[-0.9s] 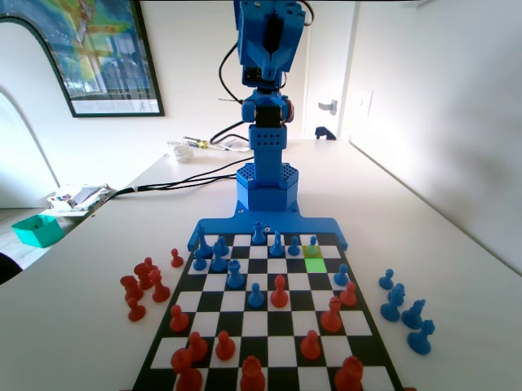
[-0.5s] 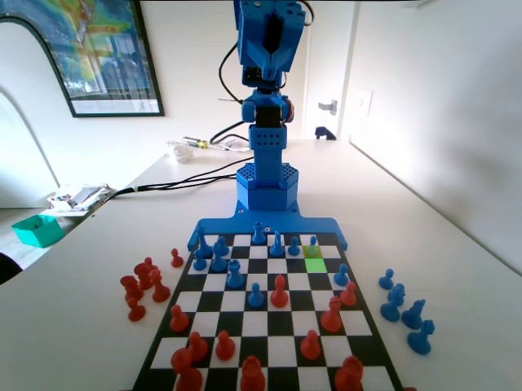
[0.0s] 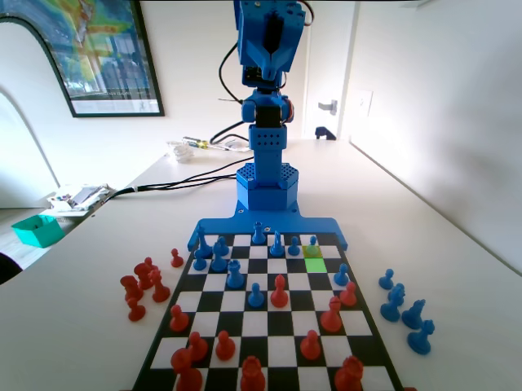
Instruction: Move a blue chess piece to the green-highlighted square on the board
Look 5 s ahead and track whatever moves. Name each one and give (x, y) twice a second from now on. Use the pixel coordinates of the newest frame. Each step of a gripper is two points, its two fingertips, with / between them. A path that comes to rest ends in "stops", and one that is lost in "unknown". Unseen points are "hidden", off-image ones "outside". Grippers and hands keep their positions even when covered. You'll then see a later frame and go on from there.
gripper: (269, 104)/(269, 104) (269, 104)/(269, 104) (271, 109)/(271, 109) (296, 151)/(296, 151) (319, 208)/(319, 208) (309, 236)/(311, 244) (309, 248)/(311, 258) (313, 253)/(316, 264) (312, 251)/(314, 261) (310, 251)/(313, 260) (311, 251)/(312, 254)

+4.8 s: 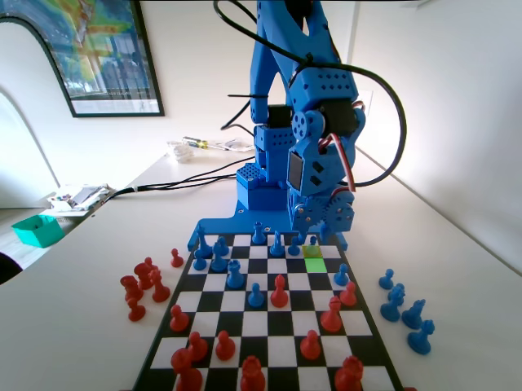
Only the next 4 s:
blue chess pawn: (313, 247) (316, 247) (317, 251) (316, 259) stops
gripper: (310, 250)/(312, 258) (311, 251)/(311, 252) (319, 256)/(319, 258) (316, 264)/(316, 265) (315, 263)/(318, 279) (323, 227)/(324, 230) (300, 108)/(300, 108) (274, 78)/(274, 78) (271, 108)/(271, 108)

